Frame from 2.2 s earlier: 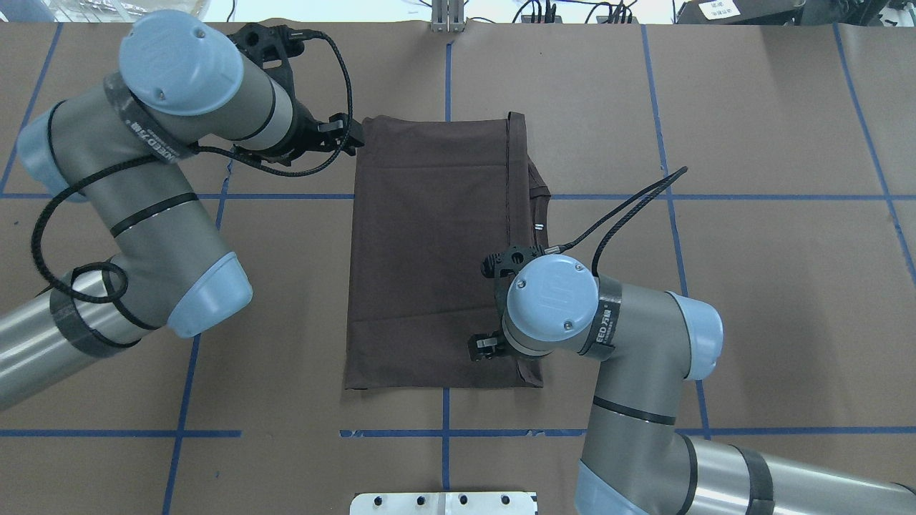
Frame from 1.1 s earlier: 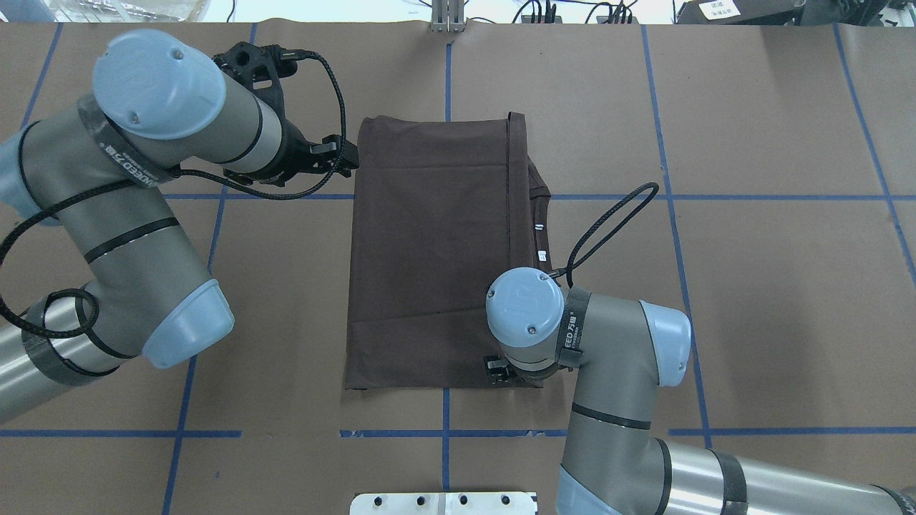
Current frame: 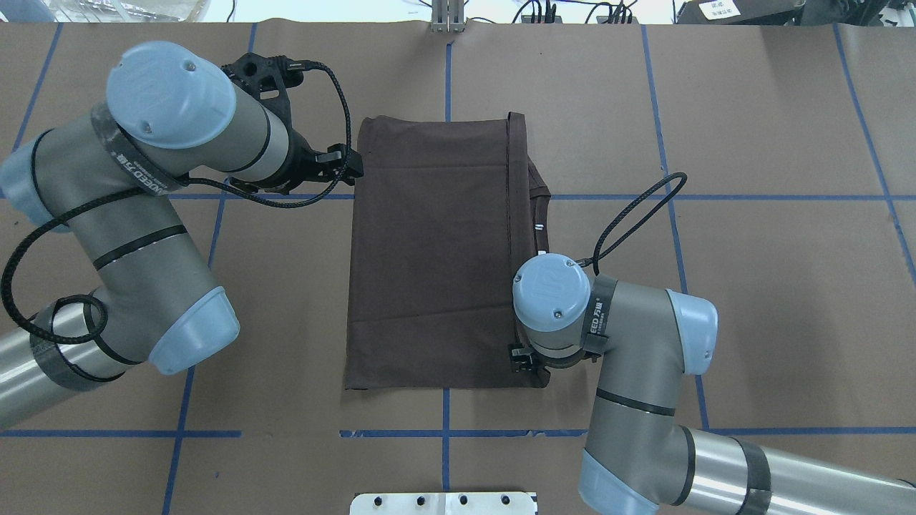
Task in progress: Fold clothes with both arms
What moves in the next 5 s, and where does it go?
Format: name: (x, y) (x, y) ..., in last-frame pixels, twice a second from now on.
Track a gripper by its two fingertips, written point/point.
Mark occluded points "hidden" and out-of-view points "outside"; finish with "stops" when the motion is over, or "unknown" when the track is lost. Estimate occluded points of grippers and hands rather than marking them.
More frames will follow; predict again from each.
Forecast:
robot's left gripper: (292, 190)/(352, 182) (294, 194)/(354, 185) (292, 251)/(348, 239) (328, 357)/(377, 332) (339, 391)/(385, 366) (344, 388)/(375, 371) (359, 380)/(360, 379) stops
robot's right gripper: (560, 368)/(614, 356) (574, 361)/(630, 350) (524, 304)/(583, 296) (515, 278)/(575, 271) (516, 270)/(577, 266) (515, 270)/(577, 266) (515, 269)/(577, 266) (504, 301)/(565, 312) (500, 353)/(553, 381) (505, 363)/(554, 392) (510, 364)/(558, 392)

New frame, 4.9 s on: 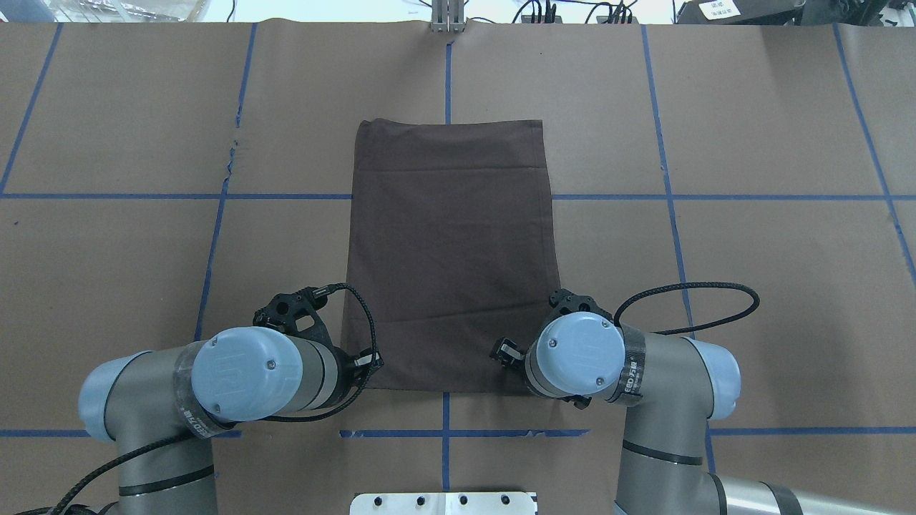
dark brown shirt: (452, 259) (452, 259) (454, 259) (452, 264) (448, 271) (439, 313) (439, 298) (444, 260) (451, 238) stops
robot's left gripper: (356, 377)/(358, 377) (356, 375)/(358, 375) (356, 374)/(357, 373) (354, 373)/(356, 373) (352, 380)/(353, 379) (348, 432)/(350, 431) (347, 399)/(349, 398) (342, 275)/(344, 274) (335, 184)/(344, 179) (303, 154)/(346, 138) (230, 121)/(283, 110)
robot's right gripper: (509, 364)/(558, 392) (510, 365)/(556, 391) (519, 371)/(540, 383) (519, 371)/(521, 372) (509, 375)/(511, 376) (509, 414)/(511, 415) (516, 363)/(518, 364) (508, 260)/(510, 261) (507, 184)/(514, 189) (513, 125)/(551, 147) (592, 80)/(642, 94)

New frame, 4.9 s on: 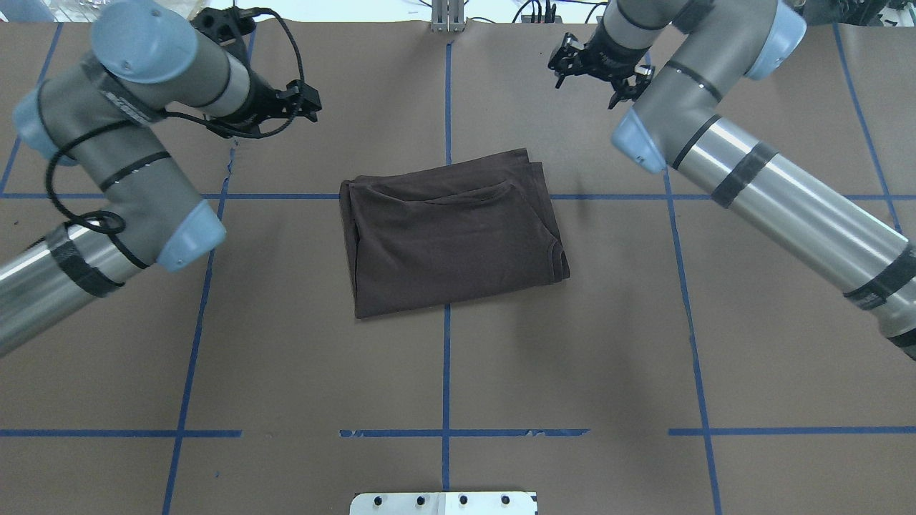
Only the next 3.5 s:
robot's left gripper: (258, 130)/(310, 116) (56, 72)/(118, 85) outside outside outside outside outside outside
robot's right gripper: (564, 87)/(612, 105) (742, 79)/(795, 80) outside outside outside outside outside outside

